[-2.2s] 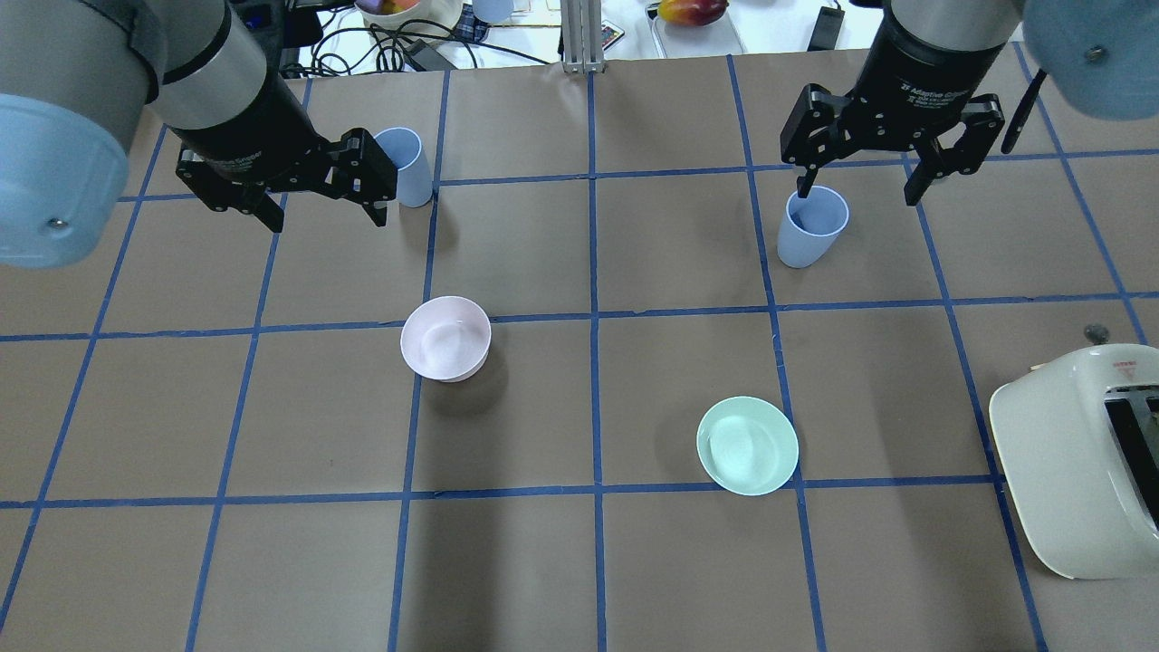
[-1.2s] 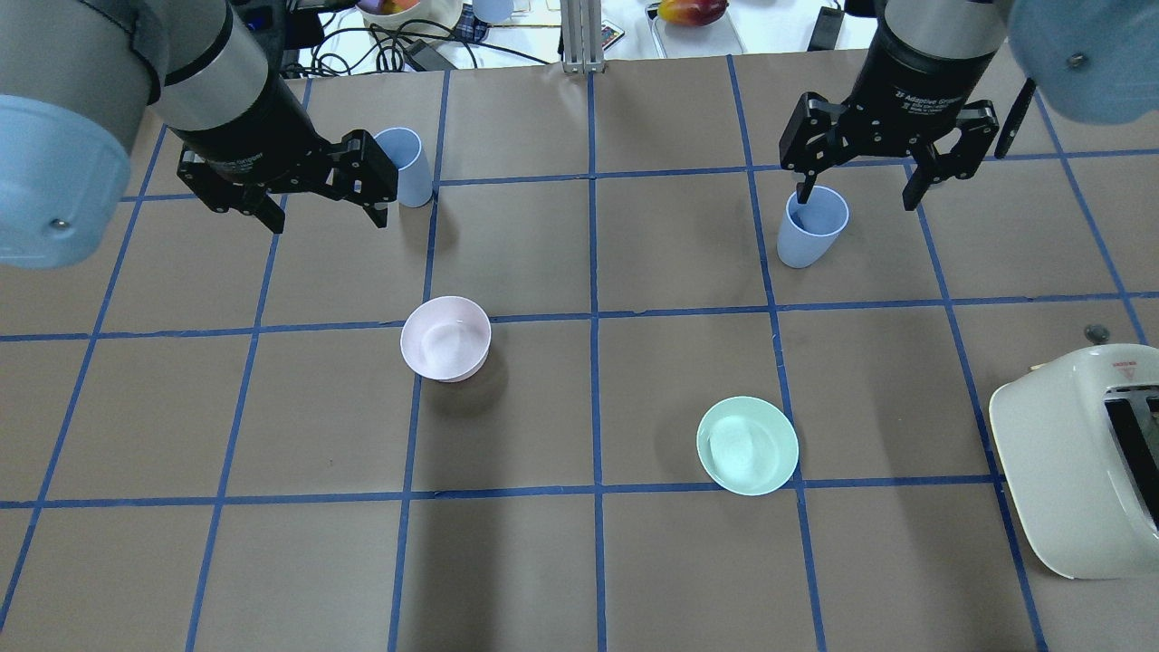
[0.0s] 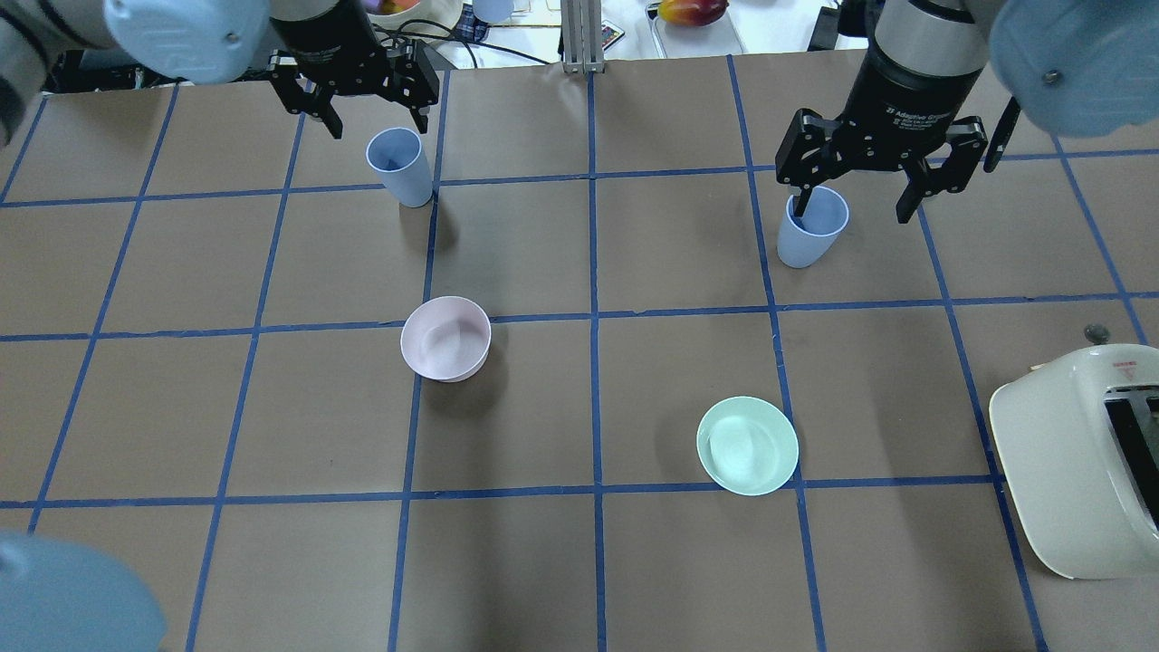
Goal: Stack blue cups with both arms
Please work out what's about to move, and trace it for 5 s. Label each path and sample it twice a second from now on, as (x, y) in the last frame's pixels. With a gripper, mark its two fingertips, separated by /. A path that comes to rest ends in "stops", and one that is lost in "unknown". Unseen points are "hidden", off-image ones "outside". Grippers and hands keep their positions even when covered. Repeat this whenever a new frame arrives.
blue cup: (402, 167) (402, 167) (402, 167) (410, 166) (422, 164) (455, 174) (523, 214) (588, 292) (588, 366) (601, 411) (596, 432)
robot's left gripper: (342, 134)/(420, 128) (384, 111)/(448, 109) (394, 141)/(452, 140) (414, 158)/(440, 157) (423, 154)/(426, 154) (474, 155)/(477, 155) (548, 191)/(552, 191) (614, 280)/(617, 279) (617, 349)/(621, 348) (631, 393)/(634, 393) (623, 427)/(626, 427)
robot's right gripper: (800, 210)/(896, 216) (797, 223)/(891, 230) (797, 224)/(890, 231) (797, 225)/(890, 232) (798, 218)/(892, 224) (808, 197)/(901, 201) (837, 178)/(920, 179) (825, 167)/(896, 163) (812, 186)/(875, 179) (809, 208)/(868, 201) (819, 229)/(846, 226)

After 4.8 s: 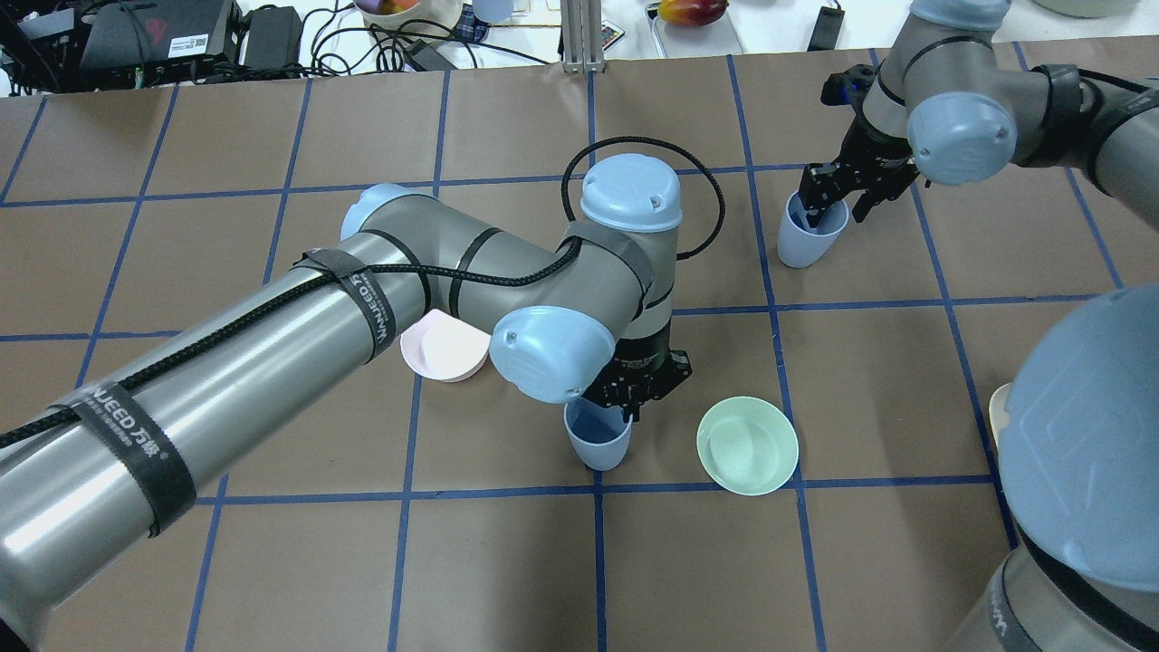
blue cup: (811, 226) (805, 223) (799, 219) (777, 228) (732, 259) (651, 336) (606, 384) (576, 415) (579, 415) (585, 429) (586, 428)
robot's left gripper: (628, 414)/(631, 413) (620, 431)/(625, 430) (603, 420)/(650, 411) (537, 340)/(619, 322) (380, 227)/(468, 218) (309, 212)/(399, 207) (296, 225)/(387, 219) stops
robot's right gripper: (812, 220)/(858, 215) (833, 229)/(837, 229) (833, 217)/(836, 217) (808, 225)/(811, 225) (762, 260)/(766, 259) (684, 340)/(688, 340) (621, 405)/(625, 405) (611, 413)/(615, 412) (613, 411)/(617, 411) (599, 410)/(632, 407) (607, 328)/(690, 326)

